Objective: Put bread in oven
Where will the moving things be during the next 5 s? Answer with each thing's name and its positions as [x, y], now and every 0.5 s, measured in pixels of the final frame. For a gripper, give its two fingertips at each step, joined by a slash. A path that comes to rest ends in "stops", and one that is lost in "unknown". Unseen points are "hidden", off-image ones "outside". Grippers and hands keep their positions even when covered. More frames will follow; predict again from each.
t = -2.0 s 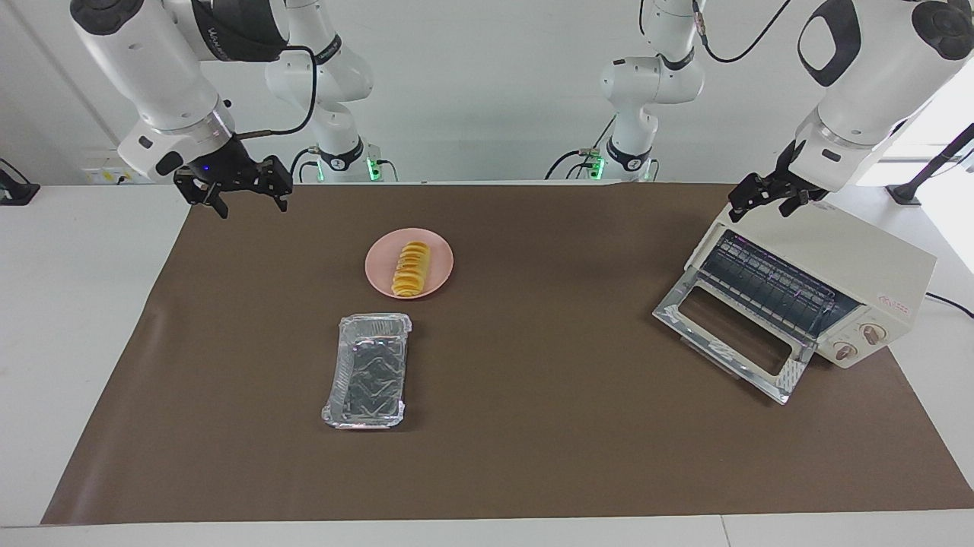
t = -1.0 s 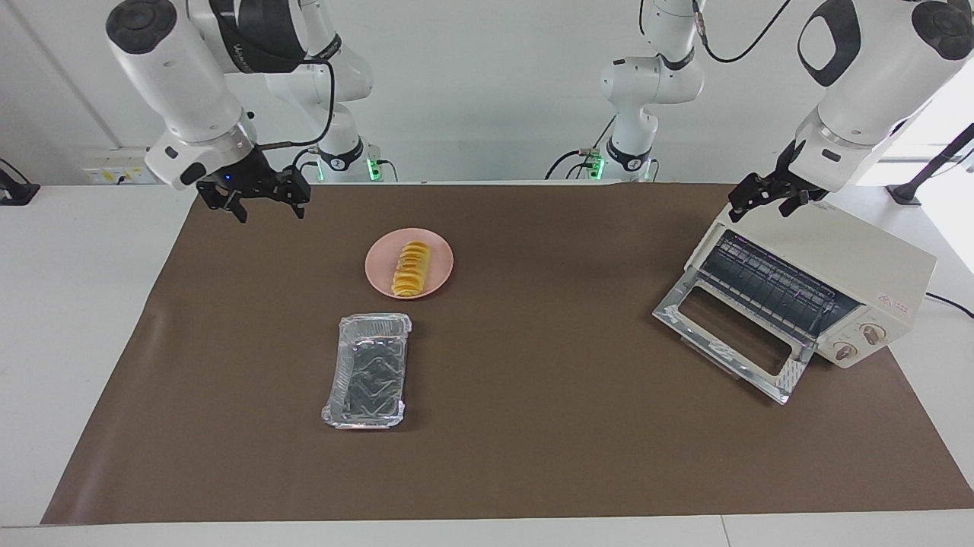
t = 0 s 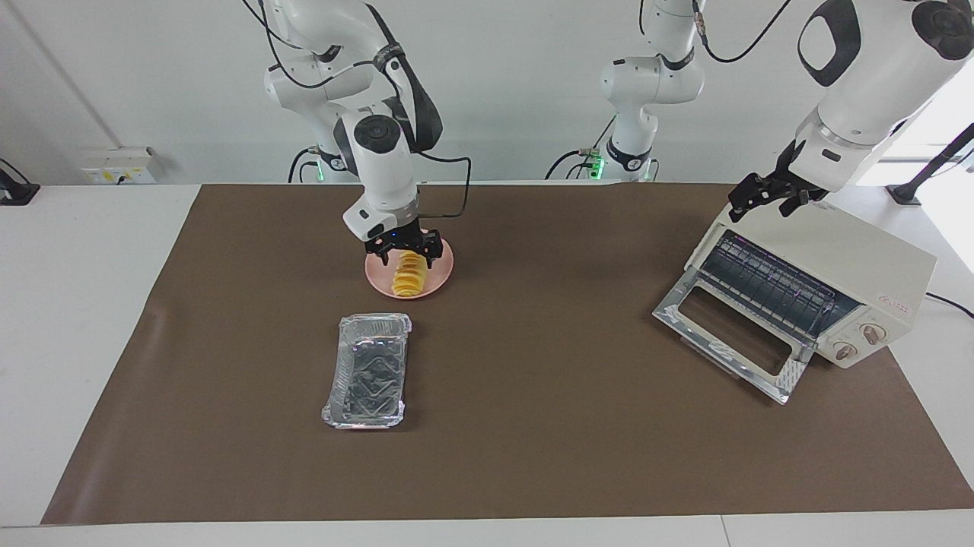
yellow ridged bread: [411, 269] [411, 269] [411, 269] [408, 266] [376, 292] [367, 353] [368, 375] [372, 385] stops
robot's right gripper: [387, 264]/[428, 267] [390, 273]/[428, 276] [403, 279]/[421, 280] [408, 273]/[414, 274] [372, 300]/[379, 300] [362, 362]/[369, 362] [363, 384]/[370, 384] [368, 393]/[374, 393] [353, 391]/[388, 390] [336, 377]/[384, 376] [300, 380]/[348, 375]

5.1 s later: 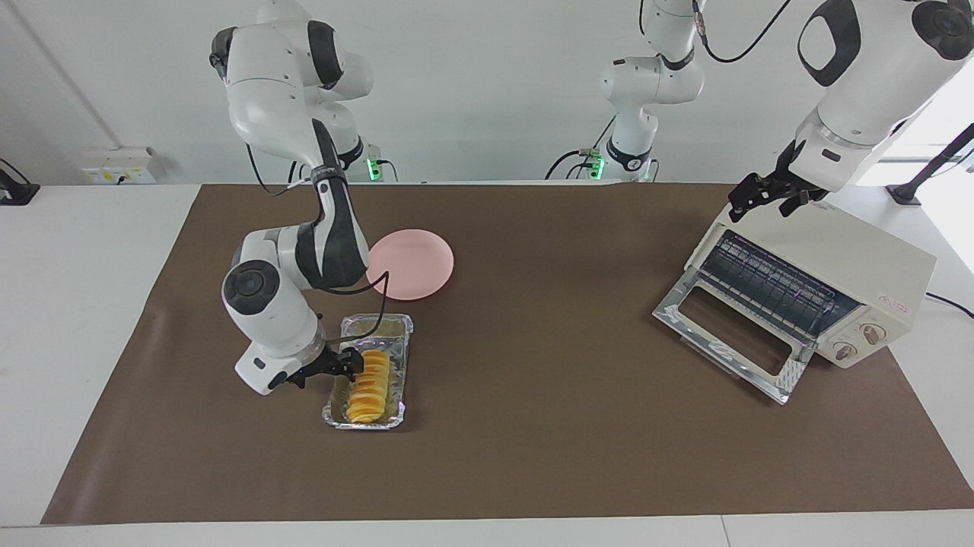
yellow ridged bread: [368, 386] [368, 385] [366, 382] [379, 371] [452, 341] [540, 322] [555, 327] stops
foil tray: [368, 371] [370, 369] [367, 367] [382, 355] [457, 326] [546, 308] [560, 315] stops
robot's left gripper: [738, 217]/[786, 211] [738, 217]/[786, 211] [738, 217]/[786, 211] [738, 217]/[786, 211] [738, 217]/[786, 211] [738, 217]/[786, 211] [738, 217]/[786, 211] [738, 217]/[785, 211] [728, 220]/[777, 215] [677, 238]/[728, 237] [578, 287]/[624, 286]
robot's right gripper: [303, 384]/[350, 378] [319, 377]/[346, 374] [337, 375]/[337, 375] [338, 363]/[339, 362] [425, 327]/[426, 327] [514, 311]/[515, 311] [530, 318]/[531, 318] [529, 323]/[530, 323] [519, 321]/[547, 320] [471, 316]/[516, 320] [353, 305]/[402, 302]

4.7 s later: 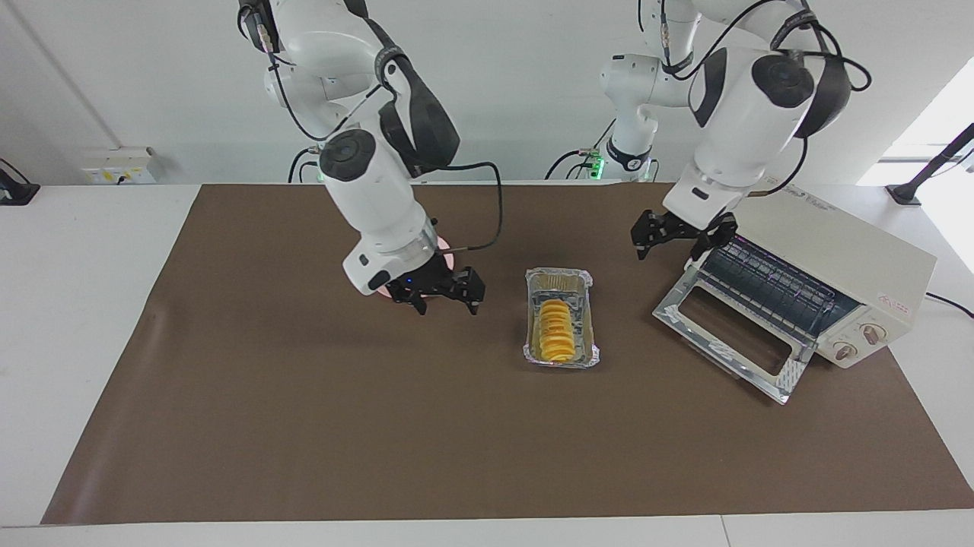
yellow ridged bread: [557, 333] [557, 333] [557, 333] [557, 332] [563, 328] [675, 335] [750, 324] [768, 307] [777, 300] [783, 298] [785, 298]
foil tray: [560, 319] [560, 319] [560, 319] [560, 319] [565, 315] [670, 323] [741, 311] [762, 296] [770, 291] stops
robot's left gripper: [640, 259]/[689, 259] [540, 297]/[585, 298] [503, 307]/[544, 306] [511, 311]/[532, 310] [534, 309]/[535, 309] [632, 321]/[633, 321] [716, 323]/[717, 322] [730, 304]/[731, 304] [747, 295]/[748, 294] [753, 304]/[765, 291] [753, 325]/[785, 295]
robot's right gripper: [422, 311]/[469, 311] [291, 297]/[341, 293] [219, 266]/[274, 257] [217, 213]/[272, 205] [219, 204]/[274, 196] stops

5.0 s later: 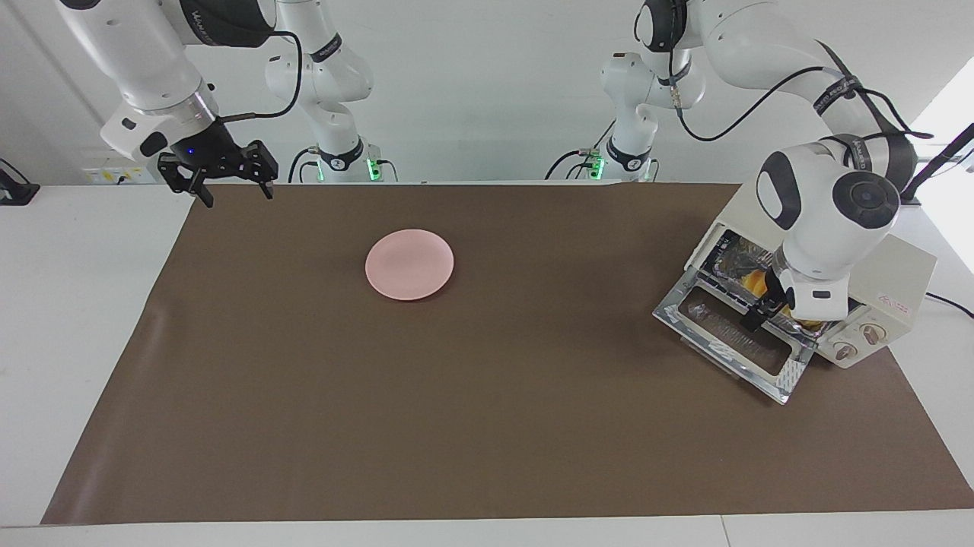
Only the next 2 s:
robot's left gripper: [753, 325]/[785, 295] [746, 246]/[795, 236] [735, 211]/[783, 208] [738, 203]/[787, 201] [737, 201]/[787, 200]

